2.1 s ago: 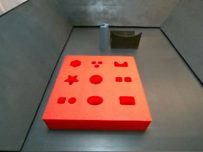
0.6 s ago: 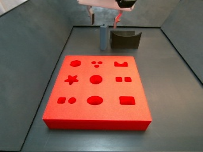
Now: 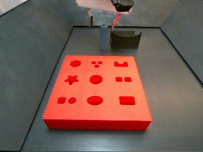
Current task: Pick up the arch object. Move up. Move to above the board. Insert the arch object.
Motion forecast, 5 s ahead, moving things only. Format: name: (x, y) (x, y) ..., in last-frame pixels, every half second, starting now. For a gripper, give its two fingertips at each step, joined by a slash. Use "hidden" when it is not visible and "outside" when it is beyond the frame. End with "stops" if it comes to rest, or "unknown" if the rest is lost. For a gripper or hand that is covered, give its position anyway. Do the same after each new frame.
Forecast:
blue arch peg: (104, 37) (104, 37) (102, 37) (99, 36) (98, 36) (98, 34) (98, 25) (97, 13) (94, 3) hidden hidden
gripper: (112, 31)/(93, 27) (111, 33)/(93, 29) (110, 35)/(92, 31) (105, 33)/(97, 32) (105, 33)/(97, 32) (105, 34)/(97, 32) (106, 22)/(97, 20) (104, 9)/(95, 8) outside outside outside

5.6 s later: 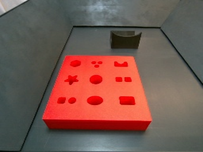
blue arch peg: hidden hidden (102, 3) (108, 6) (116, 12) (121, 24) (123, 35) (124, 45) (125, 49) (124, 51) (122, 54)
gripper: outside outside outside outside (130, 1)/outside (128, 19)/(119, 15) (129, 34)/(124, 28) (126, 44)/(125, 37) (129, 49)/(127, 42) (126, 49)/(125, 43) (123, 57)/(122, 51)

